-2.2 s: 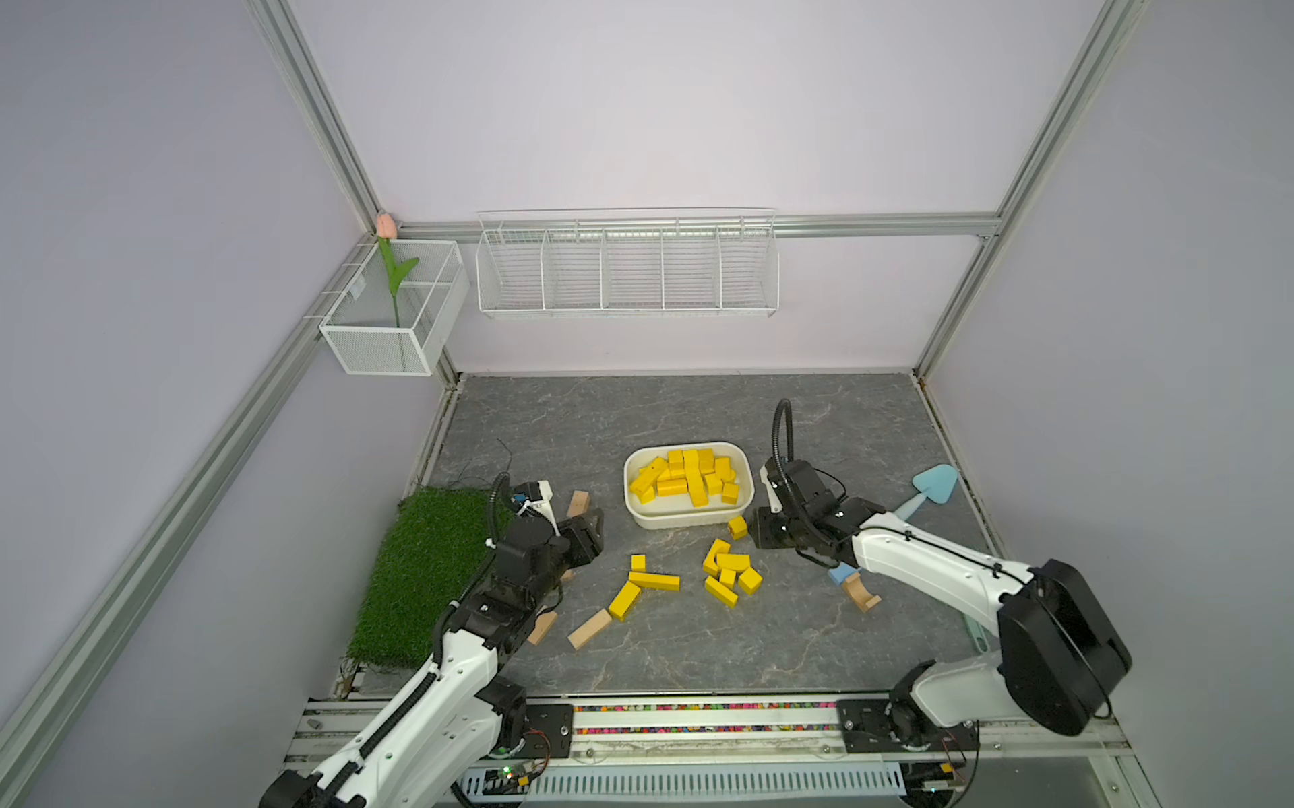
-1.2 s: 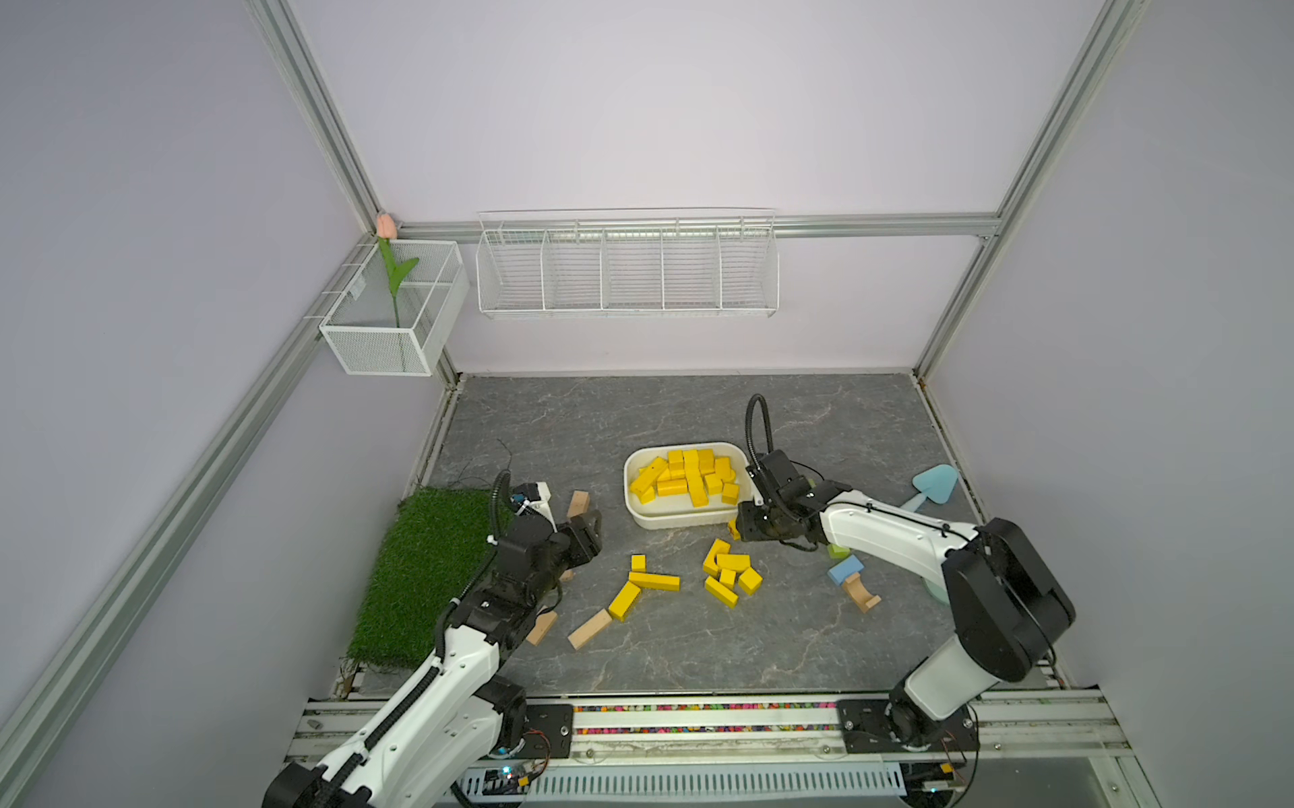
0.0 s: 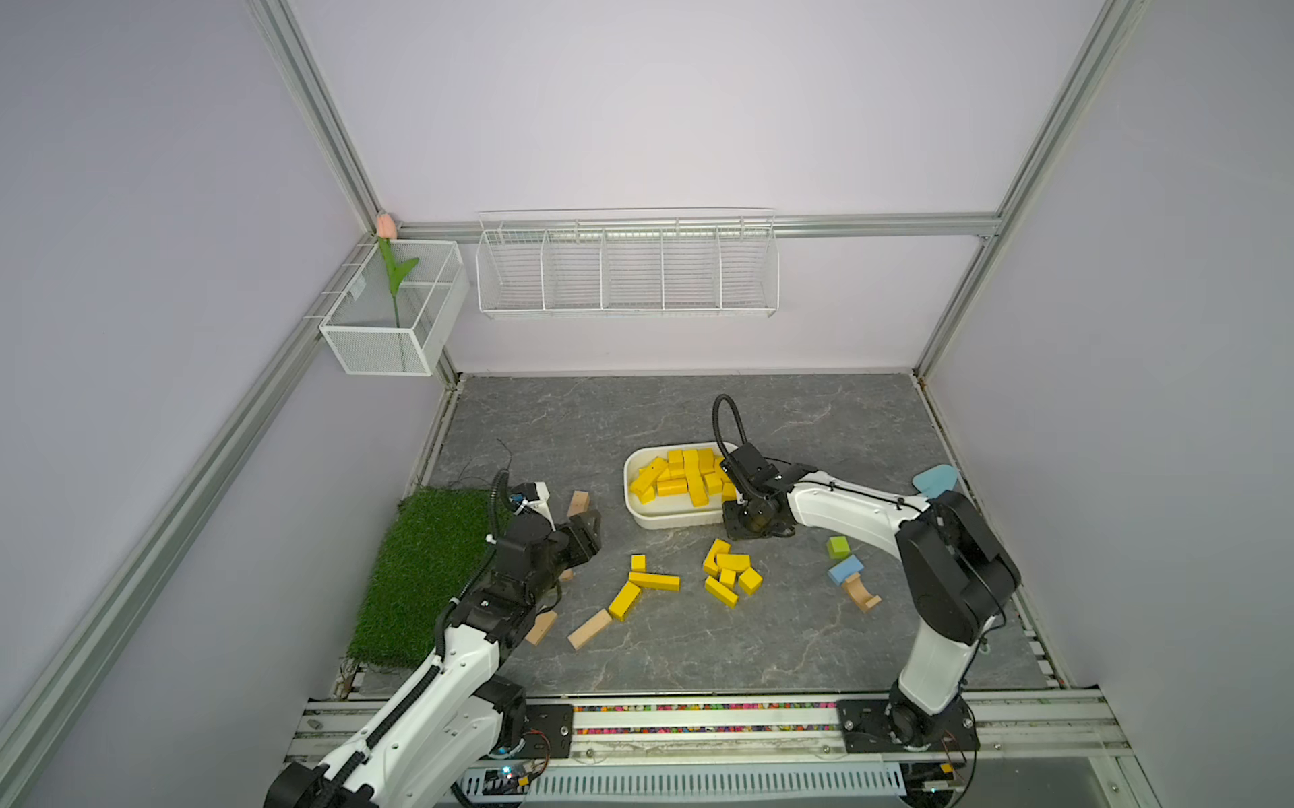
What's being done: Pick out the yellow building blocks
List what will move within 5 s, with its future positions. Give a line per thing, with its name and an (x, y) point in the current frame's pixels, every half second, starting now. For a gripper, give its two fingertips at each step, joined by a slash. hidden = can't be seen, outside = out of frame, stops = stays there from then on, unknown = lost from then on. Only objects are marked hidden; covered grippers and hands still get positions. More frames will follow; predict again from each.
robot's left gripper: (569, 526)/(597, 514) (567, 525)/(596, 513) (566, 523)/(594, 511) (565, 522)/(593, 510) (563, 520)/(591, 508) (562, 521)/(590, 508) (562, 523)/(589, 510) (581, 526)/(604, 516) (604, 555)/(629, 546) (628, 565)/(652, 559) (633, 566)/(651, 564)
robot's right gripper: (731, 527)/(746, 525) (737, 538)/(750, 537) (733, 527)/(747, 526) (712, 477)/(725, 475) (728, 483)/(742, 482) (725, 475)/(742, 474) (732, 476)/(751, 475) (780, 539)/(800, 540) (785, 550)/(809, 552) stops

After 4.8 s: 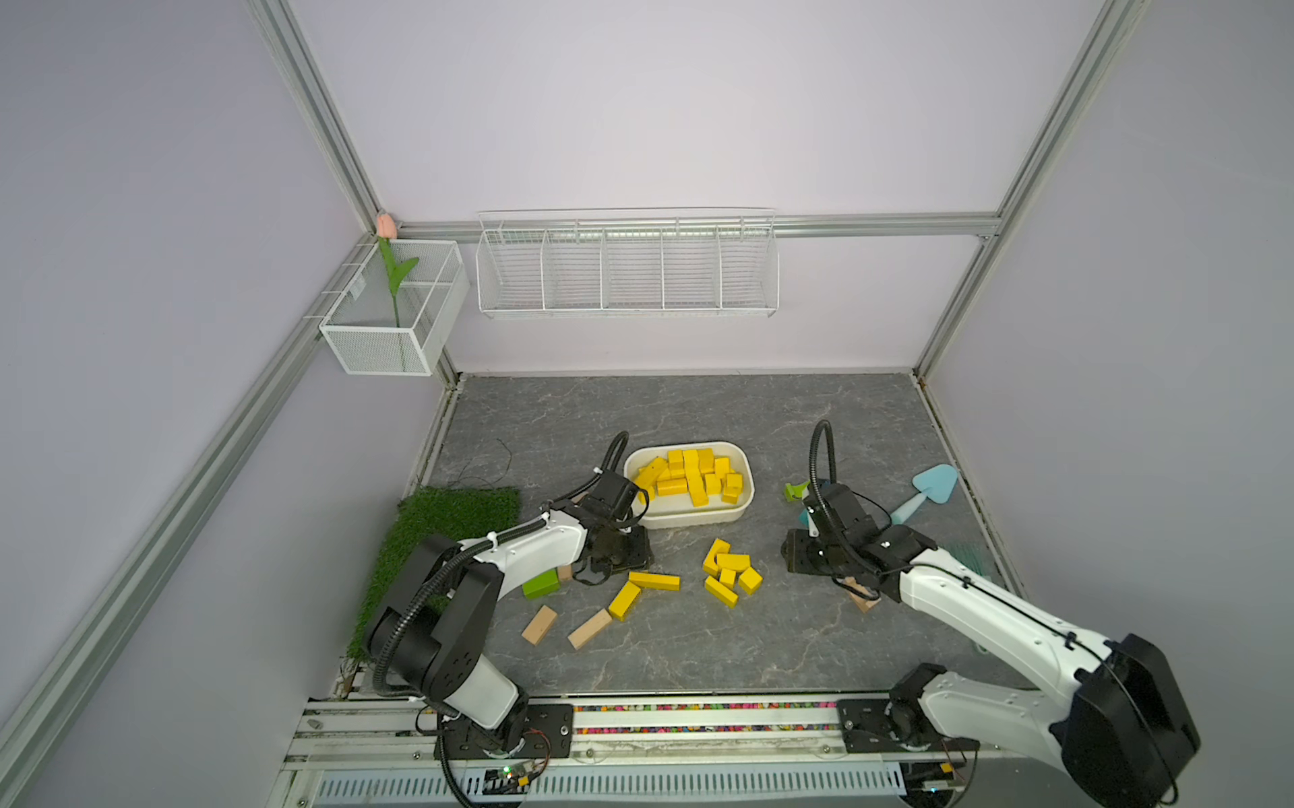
small yellow cube: (639, 562) (639, 562) hidden (647, 535) hidden hidden hidden (673, 499) stops
robot's left gripper: (634, 565)/(653, 562) (638, 562)/(650, 560) (637, 558)/(648, 556) (641, 536)/(652, 535) (669, 495)/(679, 495) (672, 509)/(683, 510) (667, 511)/(686, 511) (649, 512)/(669, 513) (629, 585)/(650, 582) (643, 591)/(664, 586) (647, 577)/(668, 574)

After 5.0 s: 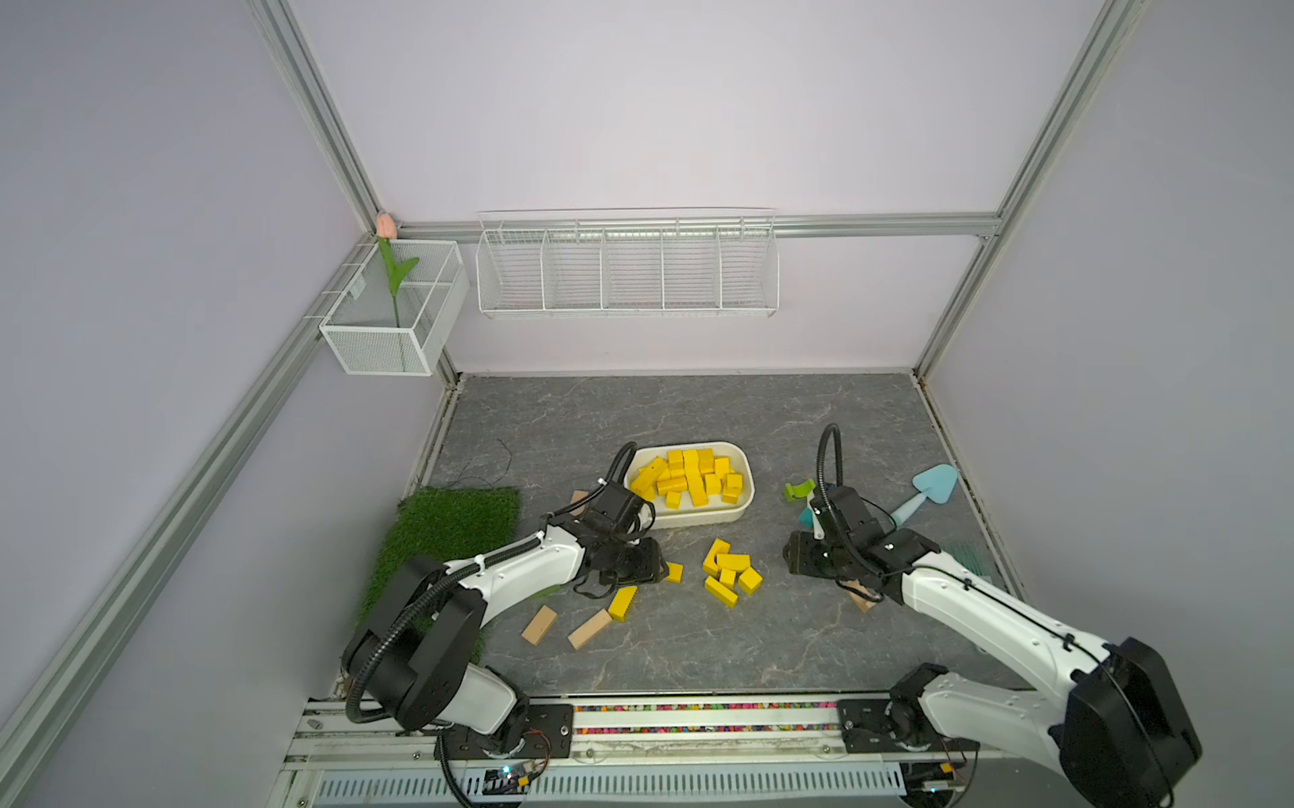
long yellow block: (659, 570) (659, 566) (663, 562) (663, 561) (663, 560) (672, 540) (688, 508) (700, 503) stops
robot's left gripper: (647, 577)/(668, 574) (642, 575)/(664, 572) (644, 559)/(671, 557) (656, 562)/(678, 564) (656, 562)/(670, 563) (672, 516)/(686, 517) (693, 487)/(704, 495) (707, 488)/(714, 500) (711, 495)/(716, 508) (708, 489)/(717, 510) (695, 466)/(711, 487)

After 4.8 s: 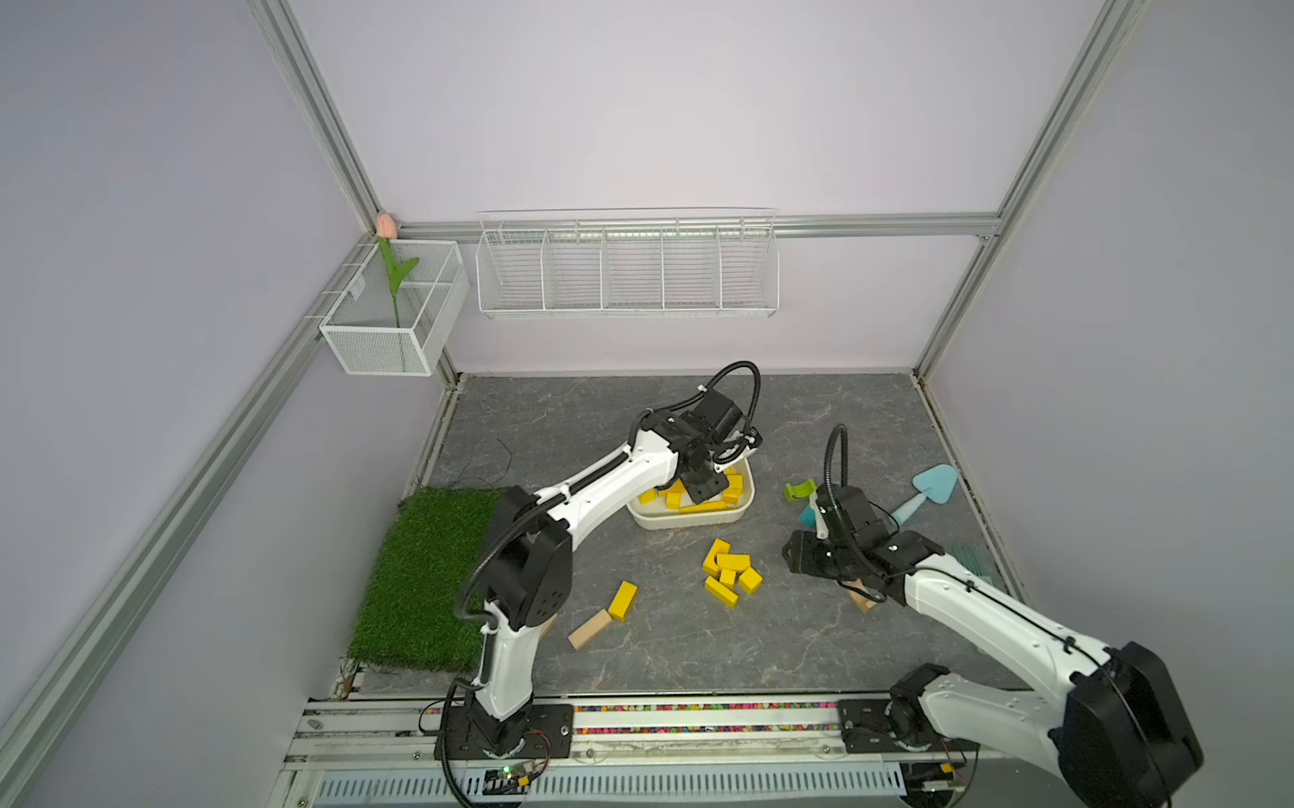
robot's left gripper: (704, 471)/(715, 492) (669, 514)/(690, 537) (621, 512)/(657, 533) (625, 509)/(662, 526) stops
robot's right gripper: (785, 550)/(810, 554) (768, 556)/(795, 558) (738, 565)/(763, 561) (739, 579)/(766, 575) (736, 578)/(757, 574) (735, 578)/(752, 574) (732, 575)/(748, 571) (732, 574)/(746, 571) (742, 570)/(756, 567) (712, 494)/(726, 492) (688, 466)/(701, 465)

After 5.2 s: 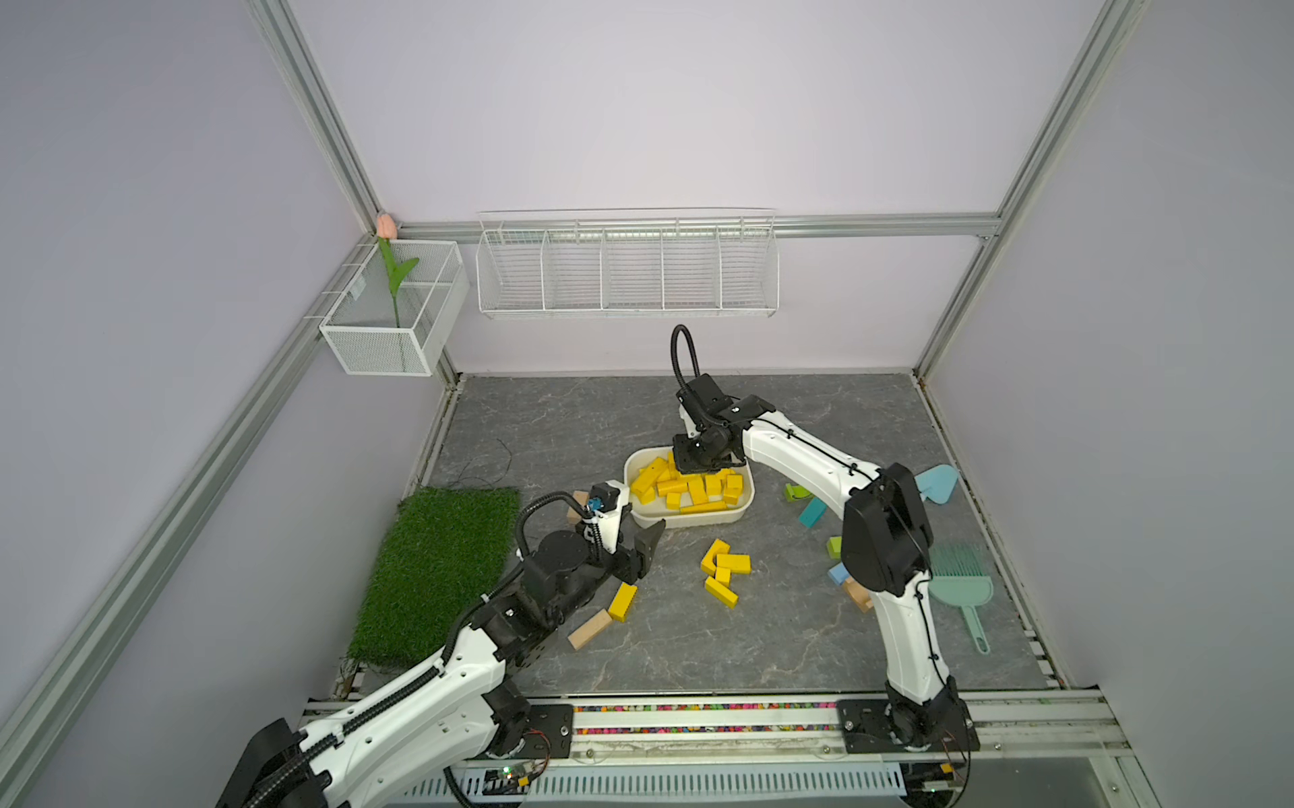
robot's right gripper: (677, 462)/(690, 461) (667, 464)/(680, 464) (660, 466)/(673, 466) (655, 466)/(671, 466) (662, 472)/(681, 472) (707, 522)/(728, 519) (706, 548)/(726, 548) (702, 551)/(717, 554) (715, 554)/(723, 556) (731, 548)/(737, 549) (705, 500)/(711, 500)

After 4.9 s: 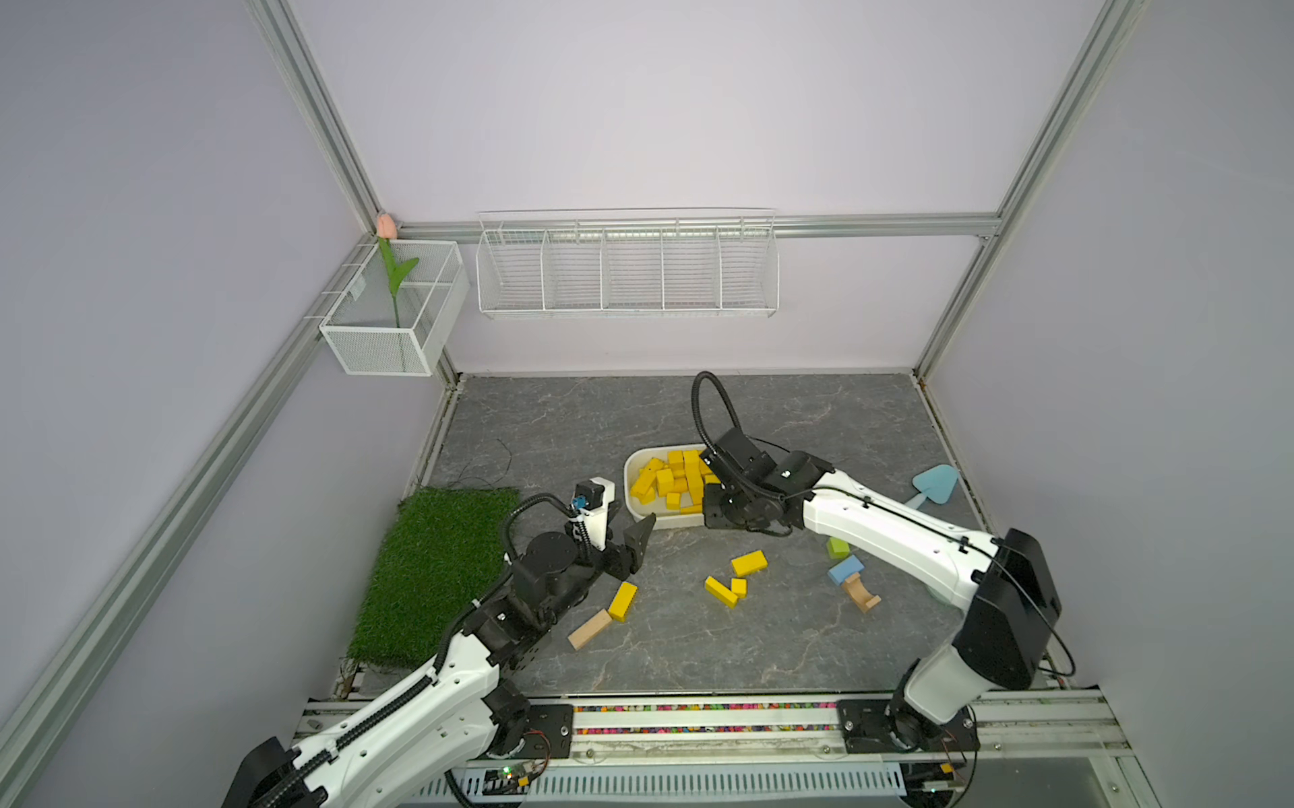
slim yellow block: (722, 592) (722, 592) (722, 592) (722, 592) (722, 592) (722, 592) (722, 592) (722, 592) (723, 593) (722, 595) (716, 565)
robot's right gripper: (714, 510)/(721, 510) (693, 493)/(701, 492) (680, 490)/(690, 489) (675, 492)/(692, 490) (712, 510)/(730, 509) (731, 565)/(747, 559) (714, 566)/(730, 559) (707, 579)/(723, 572) (710, 584)/(723, 579) (712, 584)/(720, 581) (713, 573)/(719, 570)

